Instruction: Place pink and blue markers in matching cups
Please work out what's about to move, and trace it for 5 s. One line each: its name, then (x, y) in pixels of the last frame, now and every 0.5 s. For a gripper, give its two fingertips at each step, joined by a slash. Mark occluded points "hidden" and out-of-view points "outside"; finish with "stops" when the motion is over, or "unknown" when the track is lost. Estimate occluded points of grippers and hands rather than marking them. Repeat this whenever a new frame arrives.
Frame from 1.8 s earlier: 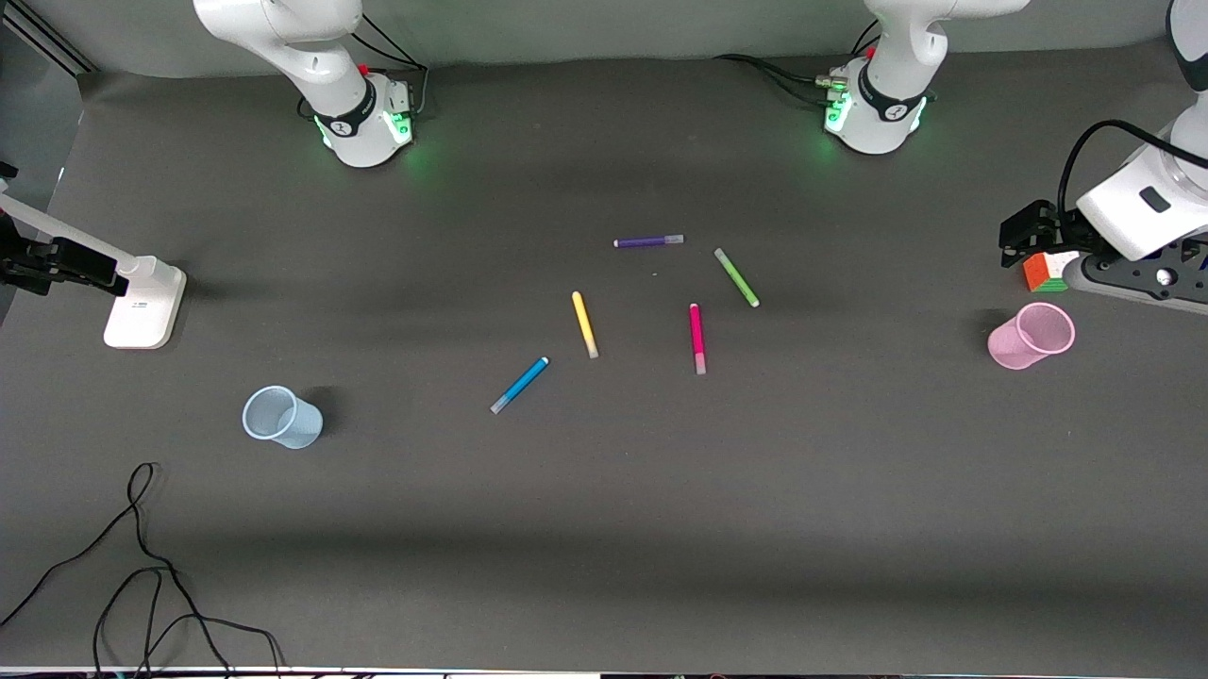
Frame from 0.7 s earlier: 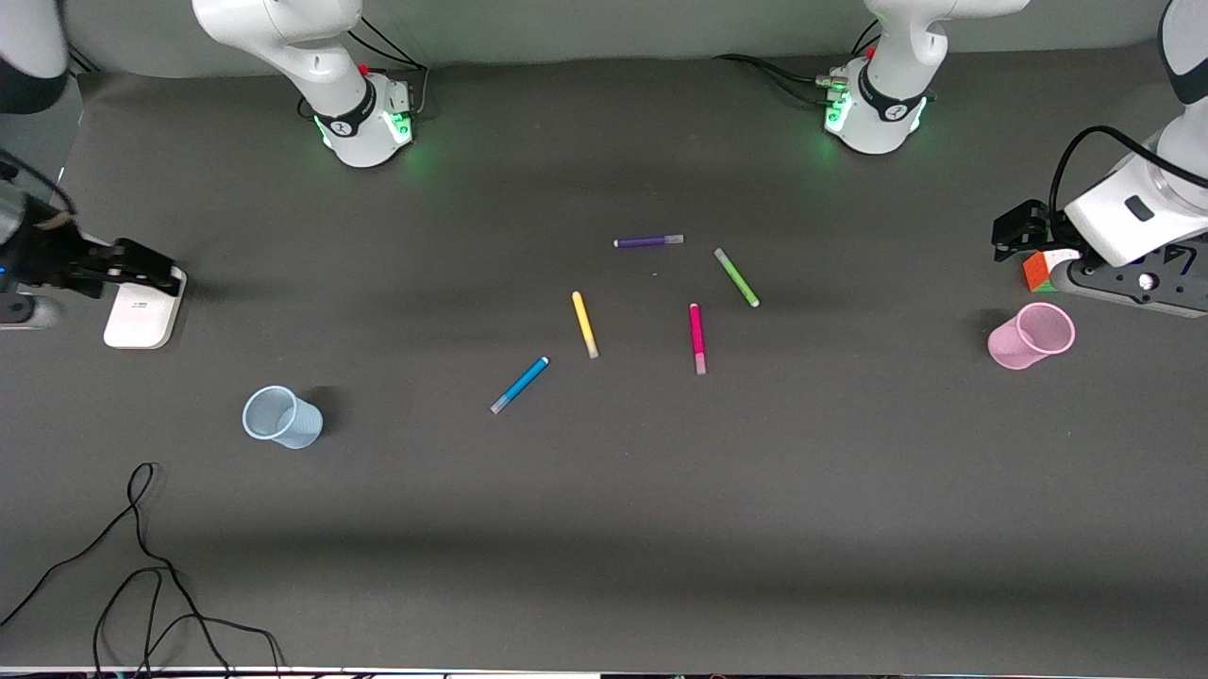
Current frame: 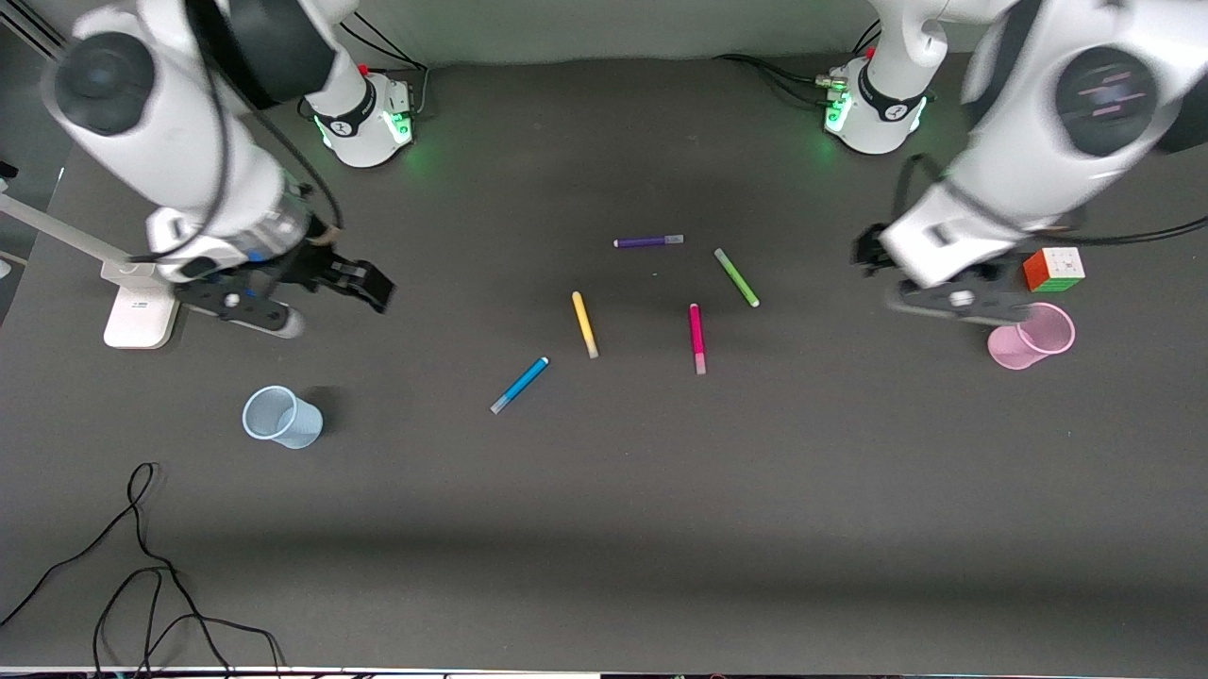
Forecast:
blue marker: (519, 385) (519, 385) (519, 385) (519, 385) (519, 385) (519, 385) (520, 385) (522, 386) (525, 389) (514, 381) (470, 351)
pink marker: (697, 338) (697, 338) (697, 338) hidden hidden hidden hidden hidden (836, 266) hidden (1071, 334)
robot's left gripper: (874, 269)/(947, 279) (751, 326)/(811, 330) (694, 334)/(746, 336) (684, 338)/(732, 336) (680, 345)/(723, 343) (692, 347)/(708, 347) (696, 349)/(704, 348) (741, 317)/(751, 316) (862, 293)/(874, 296) (978, 308)/(990, 315) (1070, 331)/(1078, 342)
robot's right gripper: (316, 287)/(380, 306) (399, 301)/(444, 341) (462, 334)/(498, 376) (469, 357)/(501, 396) (479, 372)/(508, 409) (484, 381)/(513, 417) (488, 385)/(513, 416) (496, 394)/(510, 412) (501, 401)/(506, 408) (497, 398)/(503, 405) (450, 372)/(457, 378)

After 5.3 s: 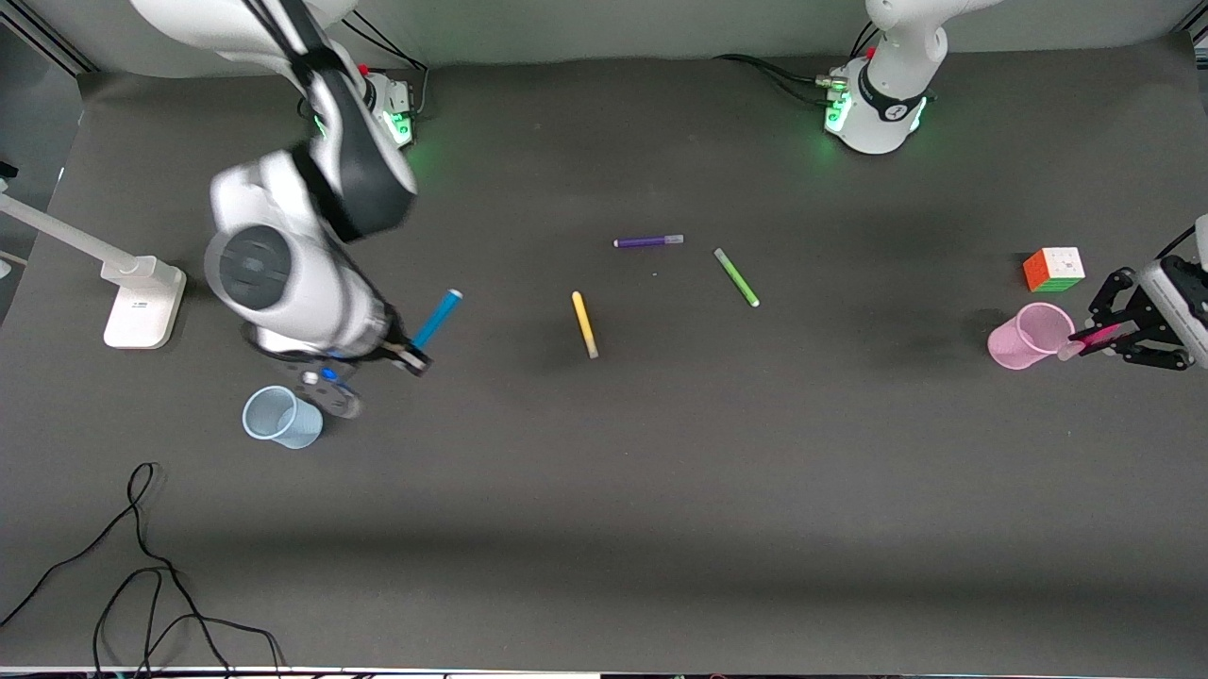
blue marker: (432, 326) (301, 313) (216, 344) (210, 386) (222, 420) (240, 431) (258, 437) (267, 428) (276, 419) stops
pink marker: (1091, 341) (1075, 343) (1054, 335) (1054, 325) (1060, 318) (1052, 312) (1042, 306) (1035, 313) stops
robot's left gripper: (1073, 339)/(1080, 350) (1054, 347)/(1060, 358) (1032, 341)/(1036, 351) (1041, 341)/(1045, 351) (1048, 326)/(1051, 336) (1037, 308)/(1040, 318) (1026, 300)/(1028, 310) (1020, 286)/(1029, 320) (1040, 286)/(1056, 340) (1044, 284)/(1072, 344) (1022, 286)/(1076, 338)
robot's right gripper: (406, 350)/(414, 356) (275, 332)/(285, 337) (192, 374)/(202, 376) (194, 415)/(205, 416) (204, 444)/(215, 445) (234, 458)/(245, 458) (240, 464)/(251, 464) (239, 461)/(249, 462) (222, 458)/(258, 462) (208, 452)/(265, 458) (170, 407)/(227, 415)

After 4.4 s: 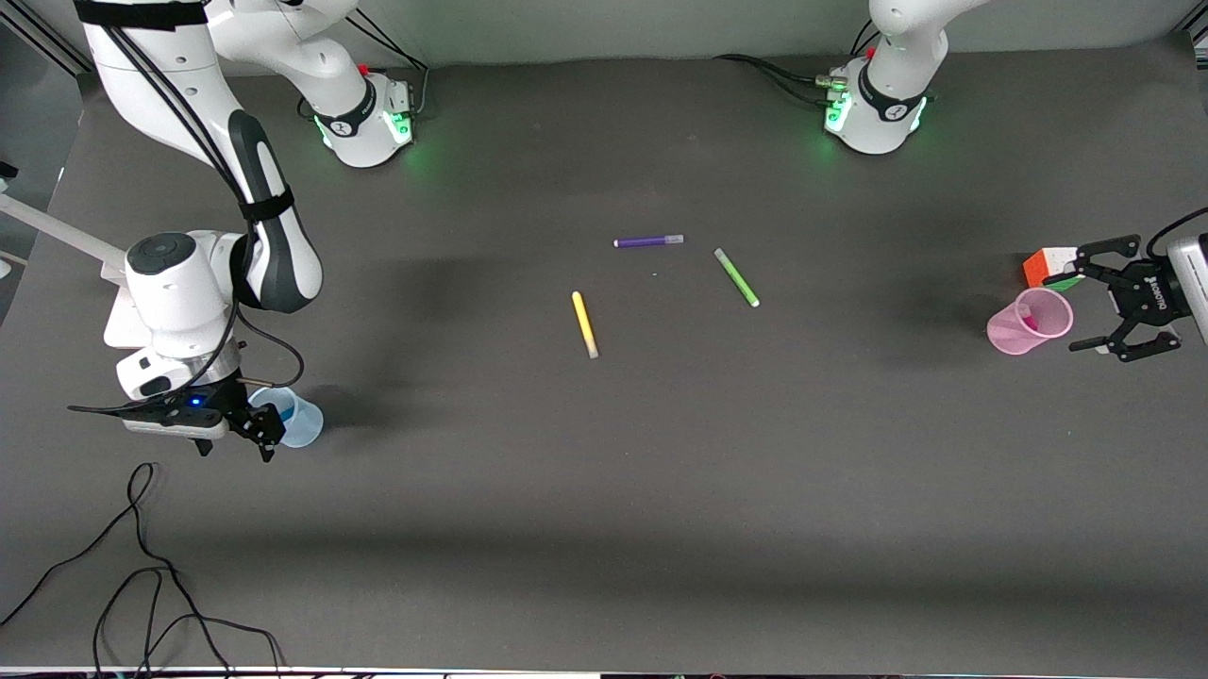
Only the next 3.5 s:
robot's left gripper: (1045, 285)/(1069, 345) (1030, 287)/(1080, 343) (977, 265)/(1052, 298) (940, 237)/(1021, 256) (967, 248)/(1047, 263) (975, 256)/(1055, 270) (1000, 273)/(1080, 287) (999, 273)/(1080, 288)
robot's right gripper: (208, 453)/(265, 459) (185, 417)/(241, 425) (134, 354)/(195, 362) (107, 282)/(169, 287) (92, 271)/(158, 276) (83, 275)/(149, 280) stops

